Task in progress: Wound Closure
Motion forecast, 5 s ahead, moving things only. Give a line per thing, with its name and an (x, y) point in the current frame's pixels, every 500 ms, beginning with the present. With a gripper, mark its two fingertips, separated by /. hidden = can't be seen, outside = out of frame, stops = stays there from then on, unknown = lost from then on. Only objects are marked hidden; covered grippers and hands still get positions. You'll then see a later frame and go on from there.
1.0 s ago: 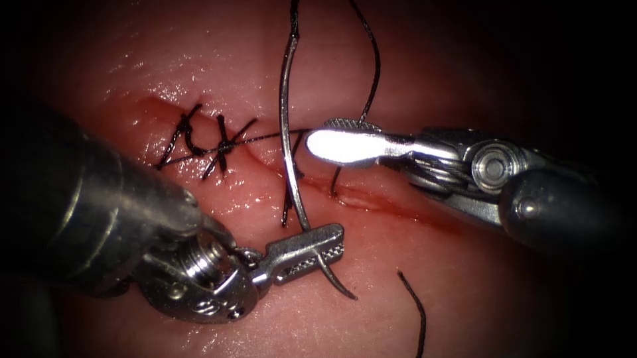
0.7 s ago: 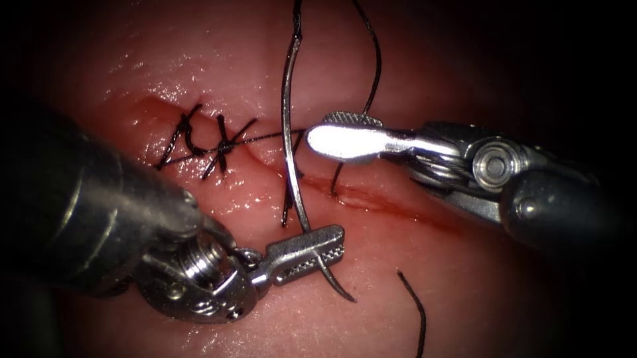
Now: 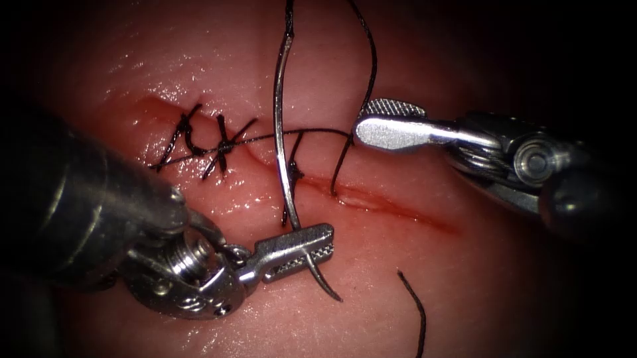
curved metal suture needle: (285, 176) (296, 179) (310, 189) (333, 209) (345, 216) (349, 215) (357, 207) (380, 187) (418, 171) (425, 166) (425, 174)
black suture thread: (364, 26) (383, 30) (399, 38) (415, 52) (424, 57) (426, 56) (429, 55) (437, 56) (440, 62) stops
left gripper: (331, 230)/(331, 251) (335, 238)/(335, 258) (346, 251)/(343, 268) (366, 275)/(362, 293) (376, 285)/(371, 304) (379, 285)/(373, 304) (380, 278)/(367, 312) (364, 250)/(352, 322) (344, 232)/(346, 289) (351, 243)/(350, 265) (351, 237)/(349, 250)
right gripper: (356, 130)/(362, 108) (386, 171)/(391, 136) (354, 177)/(361, 138) (333, 171)/(341, 133) (321, 170)/(329, 137) (317, 172)/(321, 149) (318, 166)/(320, 152) (348, 140)/(350, 126) (390, 115)/(393, 98) (396, 114)/(400, 92) (395, 117)/(400, 92)

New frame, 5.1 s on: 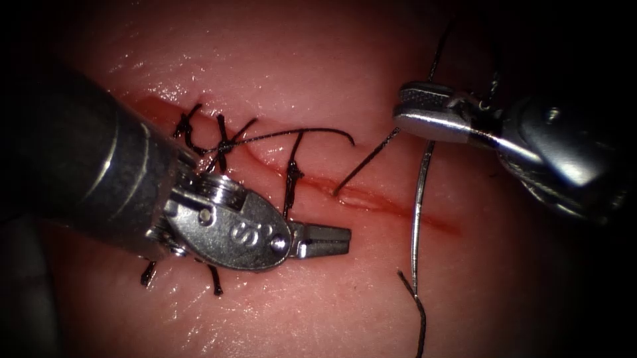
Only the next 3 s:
curved metal suture needle: (425, 176) (427, 177) (427, 182) (422, 194) (416, 202) stops
black suture thread: (436, 65) (436, 70) (435, 78) (434, 91) (434, 103) (434, 109) (428, 116)
left gripper: (350, 235)/(348, 248) (337, 221)/(336, 234) (335, 205)/(334, 216) (338, 193)/(337, 202) (344, 185)/(341, 193) (344, 185)/(340, 192) (339, 193)/(333, 200)
right gripper: (394, 118)/(400, 92) (397, 122)/(404, 94) (397, 130)/(404, 101) (391, 143)/(399, 113) (387, 152)/(394, 122) (390, 153)/(398, 123) (393, 153)/(400, 123)

